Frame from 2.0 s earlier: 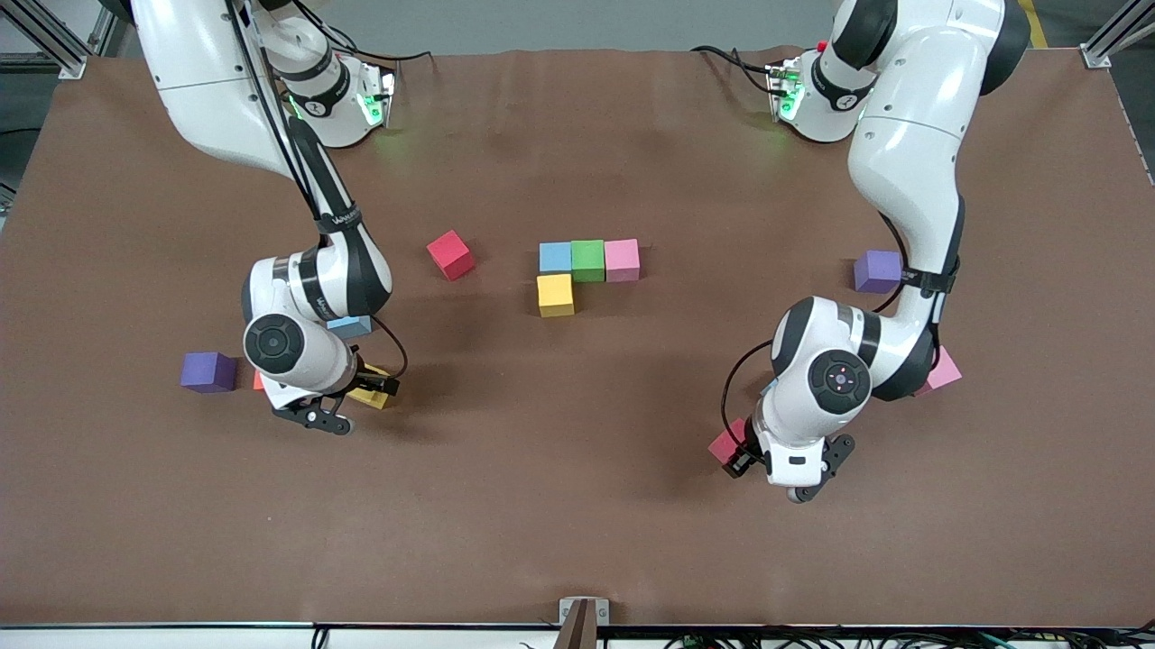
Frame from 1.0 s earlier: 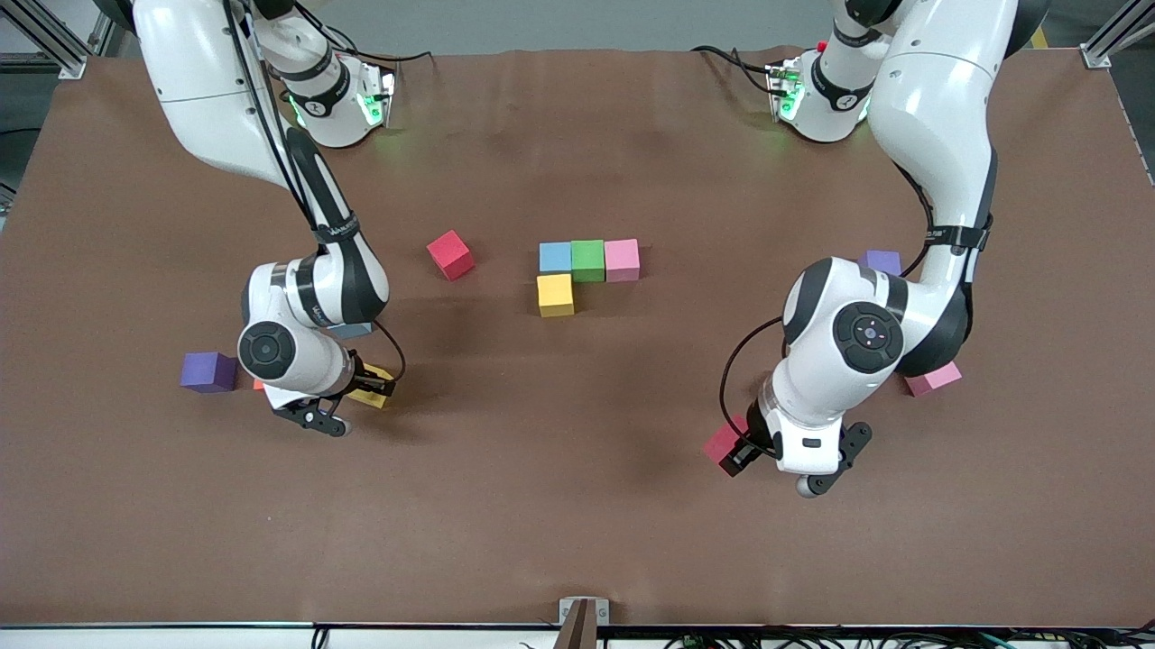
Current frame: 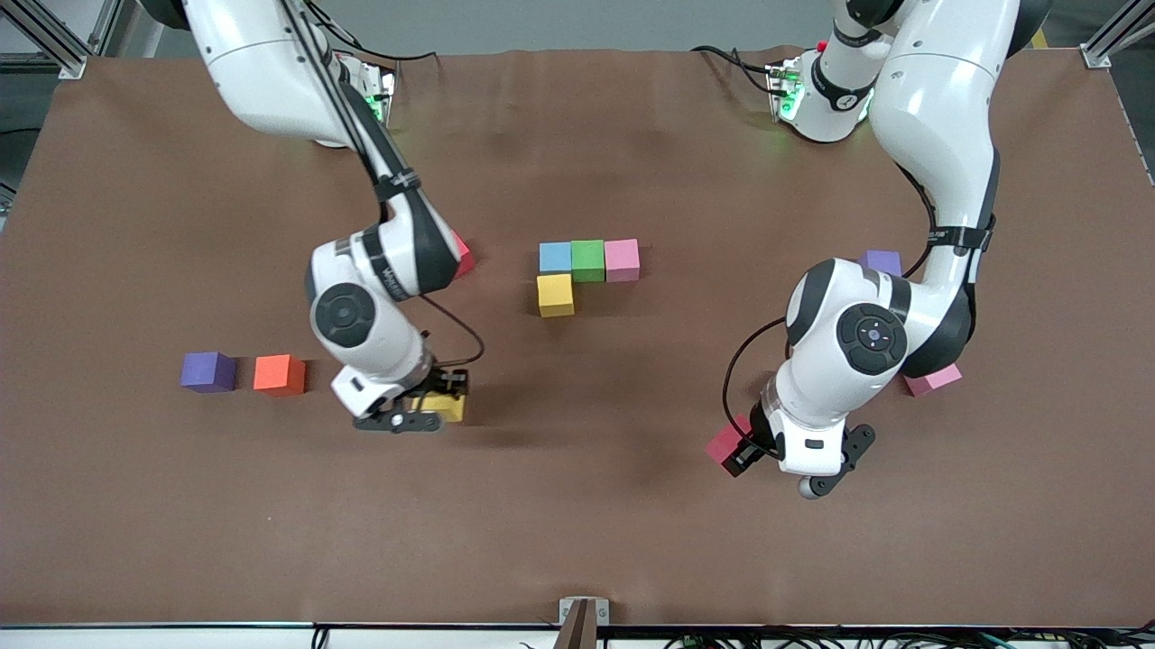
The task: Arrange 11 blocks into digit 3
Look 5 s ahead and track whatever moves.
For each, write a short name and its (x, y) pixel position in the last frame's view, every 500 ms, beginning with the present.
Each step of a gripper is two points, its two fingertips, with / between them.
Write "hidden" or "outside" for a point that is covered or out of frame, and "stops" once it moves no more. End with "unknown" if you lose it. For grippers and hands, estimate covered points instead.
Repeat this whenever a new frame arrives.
yellow block: (444, 400) (511, 369) (552, 344) (556, 335) stops
red block: (729, 442) (725, 440) (724, 440) (724, 440) (724, 440) (723, 436) (731, 413) (752, 386) (762, 367) (755, 355) (704, 347)
robot's left gripper: (732, 466)/(754, 444) (725, 464)/(748, 442) (726, 464)/(749, 442) (725, 463)/(748, 441) (724, 463)/(747, 441) (724, 463)/(747, 440) (730, 438)/(750, 412) (761, 411)/(780, 382) (774, 394)/(793, 364) (764, 377)/(779, 347) (714, 370)/(721, 339)
robot's right gripper: (424, 394)/(457, 394) (496, 364)/(528, 361) (541, 340)/(571, 339) (543, 336)/(573, 334) stops

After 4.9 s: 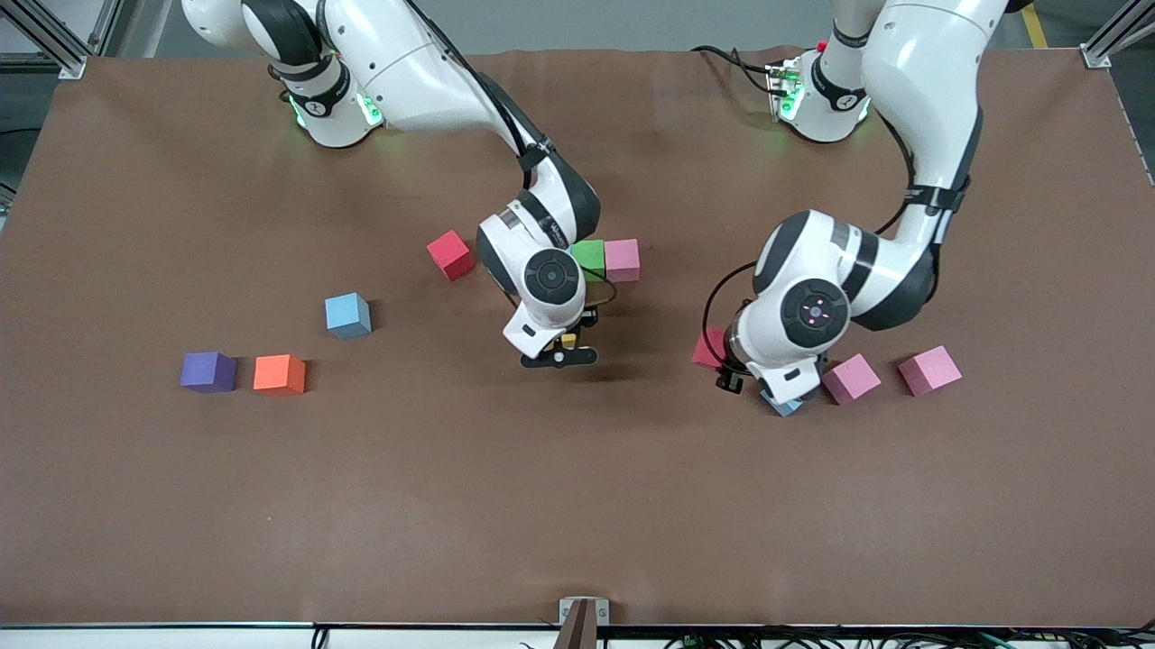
red block: (713, 348) (660, 341) (647, 337) (636, 331) (630, 328) (624, 325) (609, 324) (598, 324) stops
robot's left gripper: (721, 370)/(730, 339) (668, 358)/(670, 329) (656, 348)/(652, 319) (647, 343)/(643, 315) (640, 339)/(636, 312) (635, 337)/(631, 310) (621, 336)/(617, 308) (607, 336)/(603, 309) (604, 335)/(603, 308) stops
robot's right gripper: (543, 327)/(573, 325) (543, 327)/(573, 325) (543, 327)/(573, 325) (541, 325)/(572, 323) (535, 323)/(580, 320) (531, 330)/(579, 329) (441, 369)/(493, 379) (314, 390)/(365, 407) (295, 361)/(346, 366) (308, 336)/(353, 323) (311, 334)/(354, 317)

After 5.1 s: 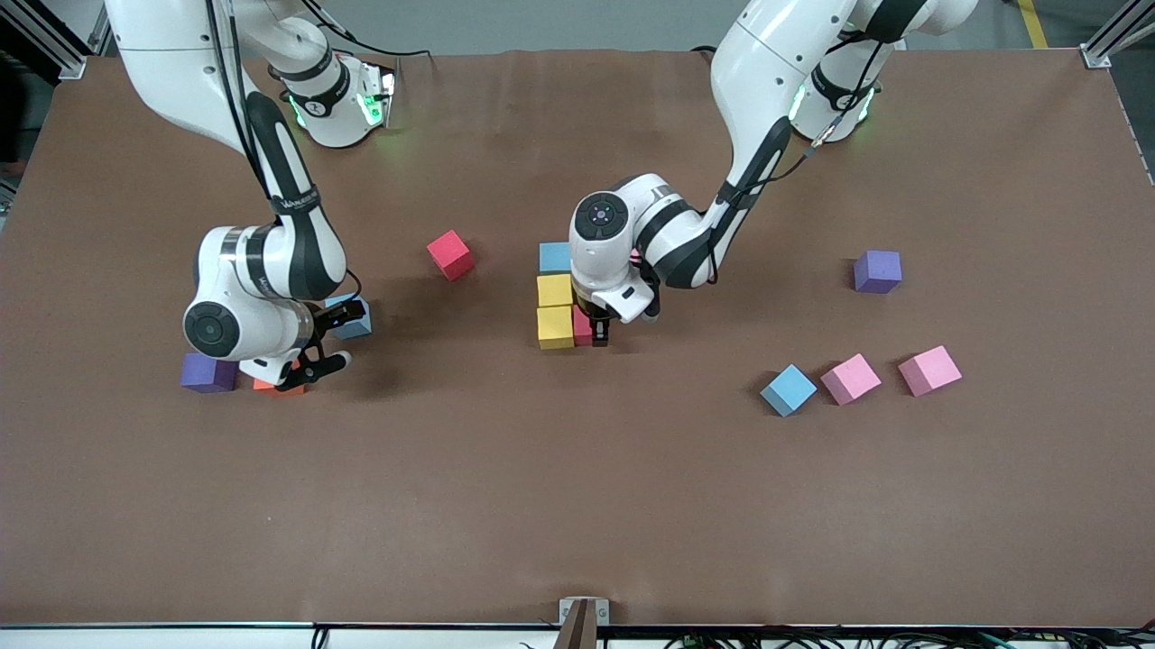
light blue block: (348, 315) (350, 319) (350, 319) (350, 319) (350, 319) (348, 330) (357, 352) (422, 367) (490, 376) (525, 376) (545, 371)
robot's left gripper: (597, 339)/(596, 311) (593, 349)/(592, 306) (605, 337)/(609, 290) (723, 401)/(738, 351) (820, 439)/(847, 396) (803, 438)/(834, 401) (789, 432)/(820, 397) (786, 425)/(816, 394) (779, 418)/(804, 390) (781, 414)/(799, 394) (776, 417)/(793, 396)
robot's right gripper: (314, 331)/(357, 314) (320, 325)/(362, 306) (322, 323)/(363, 305) (326, 324)/(362, 308) (329, 324)/(361, 310) (333, 332)/(355, 322) (329, 358)/(354, 351) (405, 373)/(433, 371) (476, 375)/(502, 378) (513, 381)/(538, 383) (533, 372)/(558, 374)

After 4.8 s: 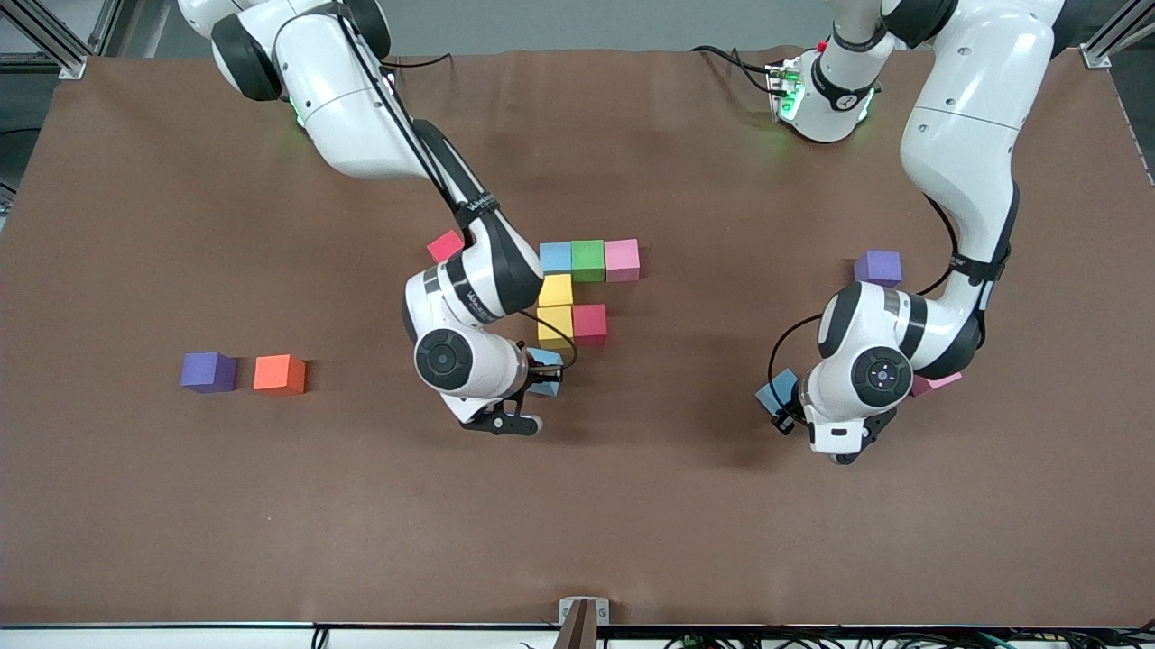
light blue block: (781, 393) (748, 390) (696, 373) (657, 347) (642, 331) (635, 327) (628, 325) (626, 326) stops
robot's left gripper: (781, 415)/(799, 396) (753, 413)/(766, 389) (701, 392)/(705, 365) (672, 367)/(668, 341) (657, 342)/(653, 317) (643, 338)/(639, 313) (640, 339)/(635, 314) (638, 340)/(633, 315) (636, 344)/(629, 311) (641, 373)/(633, 328) (664, 383)/(661, 332)
robot's right gripper: (527, 373)/(552, 374) (536, 371)/(561, 372) (538, 371)/(563, 371) (539, 370)/(565, 370) (538, 368)/(564, 368) (540, 366)/(566, 365) (542, 364)/(568, 362) (541, 364)/(567, 362) (540, 364)/(567, 362) (530, 363)/(574, 360) (530, 368)/(579, 366)

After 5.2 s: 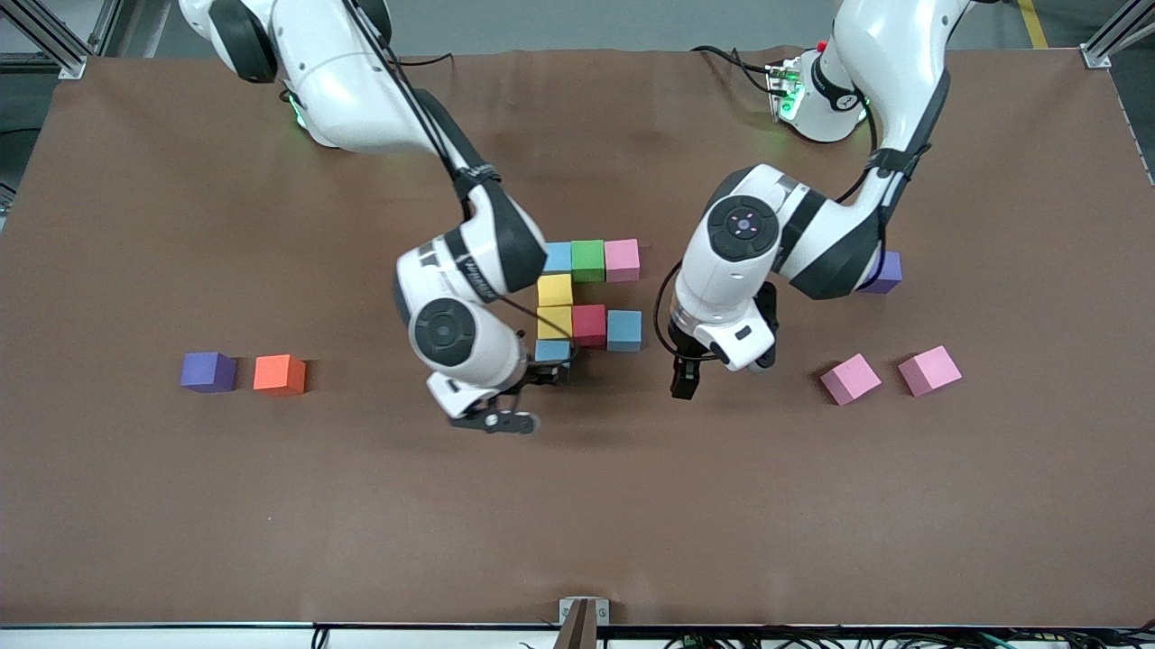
orange block: (280, 375) hidden (280, 375) (280, 375) (280, 375) (280, 375) (280, 375) (280, 375) (282, 377) (299, 387) (371, 409)
robot's left gripper: (676, 389)/(681, 337) (718, 408)/(743, 362) (817, 398)/(863, 362) (903, 321)/(964, 297) (939, 259)/(1004, 239) (938, 260)/(1003, 244) (938, 258)/(1004, 245) (923, 251)/(992, 240) stops
robot's right gripper: (504, 376)/(555, 380) (338, 400)/(387, 421) (233, 402)/(284, 407) (241, 400)/(290, 396) (239, 388)/(287, 384) (243, 386)/(290, 382) (245, 388)/(292, 383) (253, 386)/(298, 381) (264, 384)/(294, 381) (278, 399)/(306, 394) (351, 421)/(381, 416)

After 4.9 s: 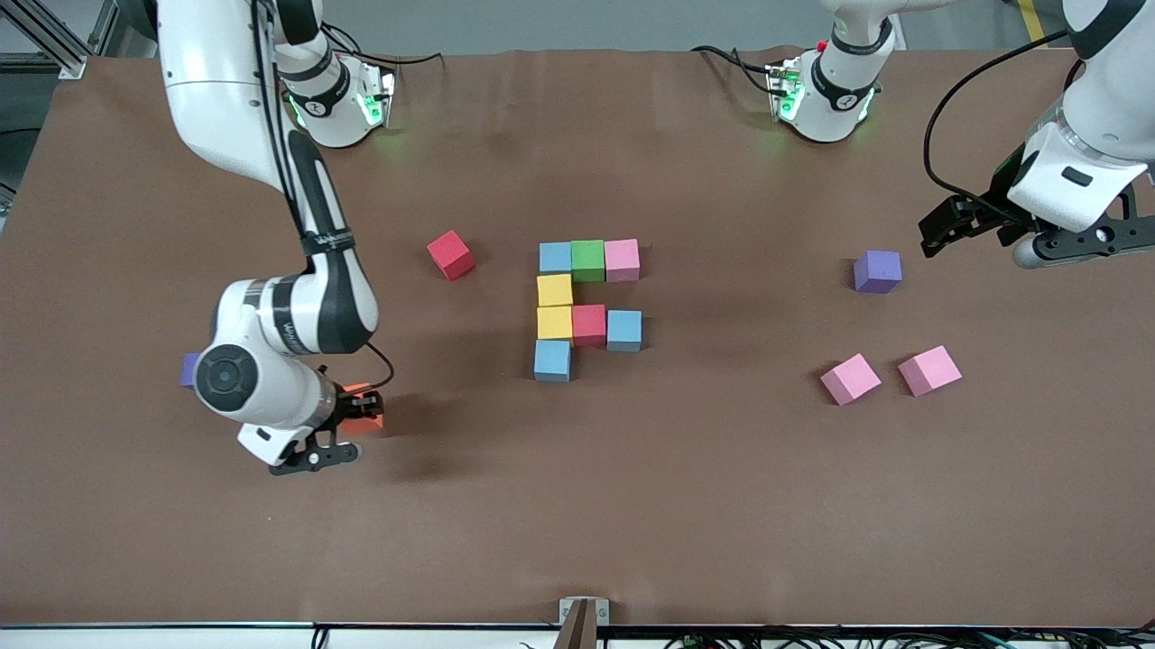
orange block: (359, 409) (435, 409) (504, 402) (525, 402) (539, 402) (546, 400) stops
robot's left gripper: (927, 252)/(997, 242) (932, 253)/(1002, 242) (928, 253)/(998, 242) (928, 253)/(998, 242) (928, 253)/(998, 242) (929, 253)/(999, 242) (931, 253)/(1001, 242) (933, 254)/(1002, 242) (933, 254)/(1002, 242) (930, 255)/(1000, 244) (917, 275)/(983, 265)
robot's right gripper: (341, 420)/(372, 414) (419, 418)/(449, 417) (487, 408)/(516, 411) (510, 406)/(538, 410) (524, 406)/(552, 410) (530, 404)/(558, 408) stops

